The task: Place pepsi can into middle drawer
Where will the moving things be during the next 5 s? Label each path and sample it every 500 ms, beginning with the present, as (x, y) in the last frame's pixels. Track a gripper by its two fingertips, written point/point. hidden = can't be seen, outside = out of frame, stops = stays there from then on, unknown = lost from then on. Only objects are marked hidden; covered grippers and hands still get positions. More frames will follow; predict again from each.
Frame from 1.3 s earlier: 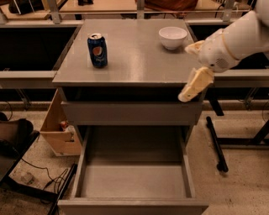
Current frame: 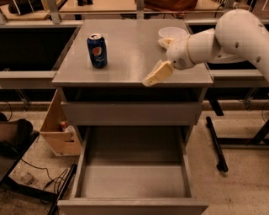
blue Pepsi can: (98, 51) (98, 51) (98, 51) (98, 50) (98, 50) (98, 50) (99, 46) (103, 44) (115, 45) (131, 73) (137, 99)
robot gripper with yellow fingers: (145, 83)/(159, 41) (119, 70)/(134, 33) (98, 61)/(114, 28) (95, 57)/(109, 32) (92, 53)/(104, 37) (91, 50)/(101, 39) (91, 47)/(102, 36) (95, 46)/(106, 33) (106, 48)/(118, 32) (122, 77)/(134, 60) (128, 103)/(140, 86)

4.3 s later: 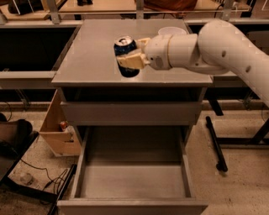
blue Pepsi can: (127, 57) (136, 94) (139, 108) (135, 131) (132, 149) (128, 160) (123, 165) (120, 168) (120, 168) (120, 168) (119, 170)
robot gripper with yellow fingers: (118, 61)/(131, 43) (127, 98)/(139, 81) (130, 113)/(142, 96) (128, 136)/(138, 119) (125, 154)/(134, 138) (121, 166)/(129, 149) (118, 171)/(125, 155) (115, 173)/(123, 158) (114, 173)/(122, 158) (114, 174)/(122, 158) (113, 176)/(121, 158)

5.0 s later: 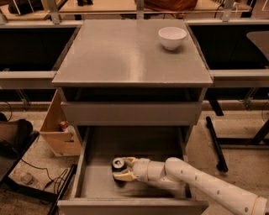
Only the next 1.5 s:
blue Pepsi can: (119, 170) (120, 175) stops
robot gripper with yellow fingers: (113, 176)/(121, 158) (114, 183)/(127, 152) (113, 183)/(126, 144) (111, 180)/(124, 138)

